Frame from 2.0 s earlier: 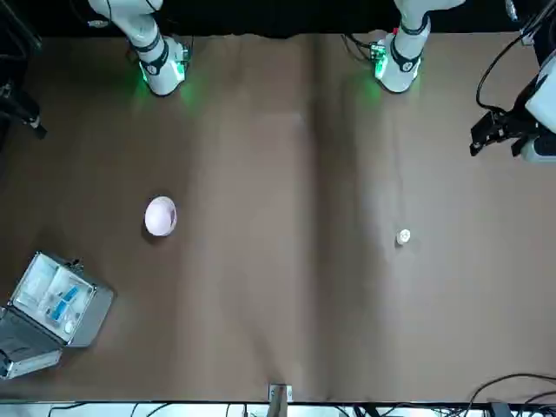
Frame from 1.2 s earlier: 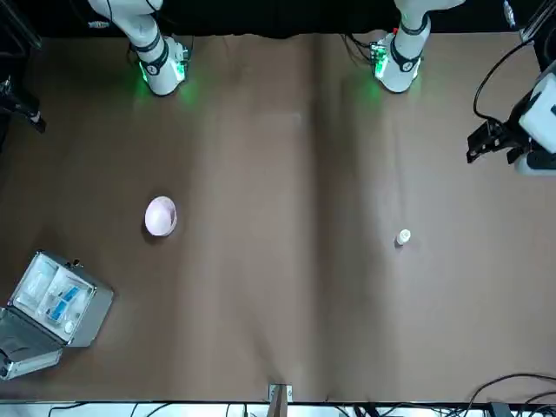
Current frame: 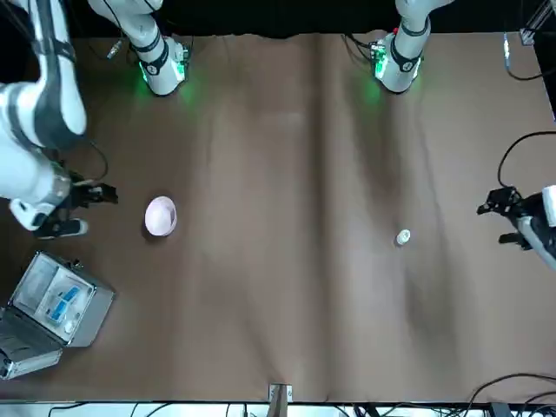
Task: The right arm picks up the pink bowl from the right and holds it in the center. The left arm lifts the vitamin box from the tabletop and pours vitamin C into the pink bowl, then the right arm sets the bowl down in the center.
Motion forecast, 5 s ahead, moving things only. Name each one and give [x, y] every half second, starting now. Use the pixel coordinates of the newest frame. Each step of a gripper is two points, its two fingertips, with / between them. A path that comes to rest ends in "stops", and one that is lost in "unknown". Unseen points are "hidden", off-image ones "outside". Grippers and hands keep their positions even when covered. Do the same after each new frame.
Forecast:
pink bowl: [161, 216] [161, 216] [161, 216] [161, 216] [161, 216] [161, 213] [165, 216] [178, 215] [215, 202] [246, 192] [267, 191]
small white vitamin bottle: [403, 237] [403, 237] [403, 237] [403, 237] [403, 237] [403, 237] [403, 237] [403, 237] [403, 236] [400, 243] [389, 255]
left gripper: [117, 197]/[116, 202] [143, 200]/[143, 206] [149, 209]/[148, 215] [150, 211]/[149, 217] [150, 211]/[149, 216] [150, 210]/[149, 215] [154, 213]/[153, 218] [167, 210]/[166, 217] [204, 194]/[202, 201] [237, 182]/[234, 189] [260, 180]/[257, 187]
right gripper: [478, 213]/[500, 242] [448, 228]/[456, 260] [433, 232]/[437, 268] [419, 223]/[420, 256] [412, 218]/[413, 251] [403, 218]/[402, 250] [398, 219]/[396, 250] [395, 223]/[394, 247] [396, 228]/[394, 244] [394, 237]/[393, 250] [384, 249]/[383, 263]

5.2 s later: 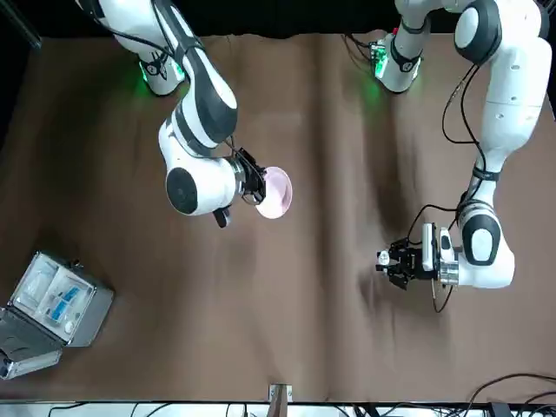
pink bowl: [273, 193] [277, 193] [282, 193] [290, 186] stops
small white vitamin bottle: [383, 260] [362, 253] [332, 236] [308, 227] [298, 224] [294, 217] [292, 207] stops
left gripper: [266, 182]/[263, 189] [270, 183]/[268, 190] [275, 183]/[272, 190] [283, 178]/[280, 185] stops
right gripper: [378, 254]/[377, 268] [357, 247]/[355, 261] [328, 231]/[324, 244] [305, 222]/[300, 235] [296, 220]/[291, 233] [293, 213]/[287, 226] [291, 203]/[284, 215] [290, 194]/[283, 206] [291, 194]/[285, 207] [297, 201]/[284, 209] [299, 205]/[283, 209]

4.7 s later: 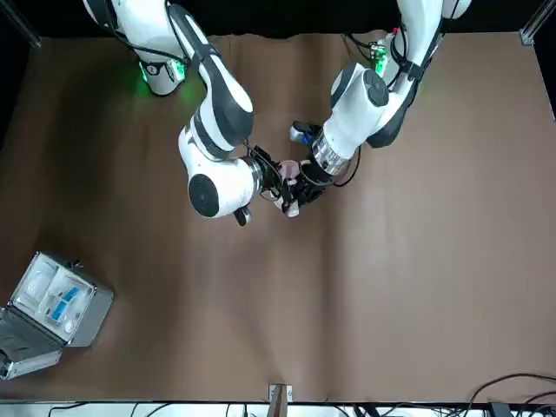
small white vitamin bottle: [293, 207] [291, 207] [290, 206] [290, 206] [290, 206] [292, 208] [293, 208] [292, 206] [293, 205] [299, 208] [305, 208]
right gripper: [299, 204]/[283, 209] [299, 206]/[282, 209] [298, 206]/[281, 209] [298, 206]/[280, 208] [298, 206]/[280, 208] [300, 208]/[283, 211] [301, 209]/[284, 211] [300, 207]/[283, 209] [301, 207]/[283, 208] [307, 208]/[290, 210] [310, 206]/[296, 213]

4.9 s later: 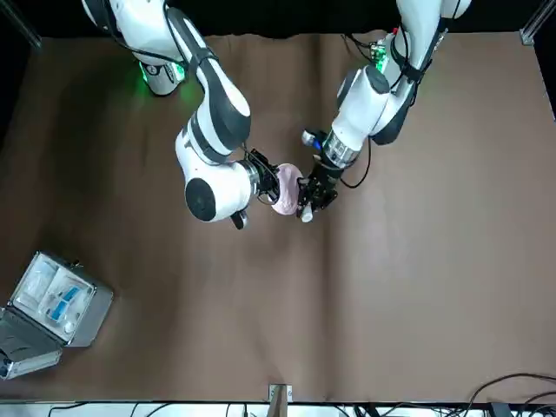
pink bowl: [288, 189] [288, 189] [288, 189] [288, 189] [282, 192] [277, 195] [273, 199] [271, 210] [271, 223] [274, 234] [278, 237]
small white vitamin bottle: [308, 211] [300, 201] [309, 207] [332, 216] [369, 229] [392, 240] [401, 245] [402, 242] stops
left gripper: [280, 180]/[277, 187] [280, 180]/[277, 187] [280, 180]/[277, 187] [280, 180]/[277, 187] [276, 184]/[274, 191] [272, 190]/[269, 197] [267, 197]/[265, 204] [265, 207]/[263, 214] [264, 220]/[263, 226] [268, 232]/[267, 237] [271, 234]/[271, 239]
right gripper: [314, 209]/[298, 215] [301, 198]/[291, 208] [309, 205]/[302, 218] [330, 210]/[325, 226] [365, 222]/[362, 238] [385, 232]/[384, 248] [394, 239]/[394, 252] [396, 236]/[396, 250] [397, 235]/[397, 248] [402, 233]/[402, 256] [418, 234]/[420, 270]

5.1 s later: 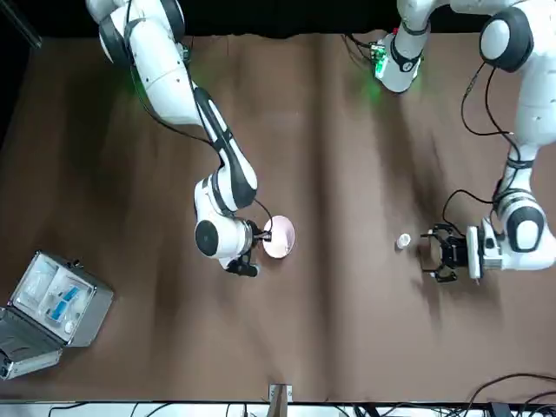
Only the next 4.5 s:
left gripper: [272, 234]/[271, 239] [275, 231]/[274, 237] [276, 228]/[274, 235] [268, 226]/[266, 234] [202, 213]/[201, 221] [138, 200]/[136, 208] [88, 183]/[86, 190] [67, 169]/[64, 177] [61, 159]/[59, 166] [59, 150]/[56, 157]
right gripper: [421, 235]/[423, 271] [434, 232]/[438, 271] [429, 226]/[442, 261] [424, 220]/[446, 248] [424, 204]/[453, 217] [434, 182]/[472, 184] [442, 173]/[485, 170] [446, 171]/[488, 168] [449, 172]/[490, 169] [452, 174]/[493, 172]

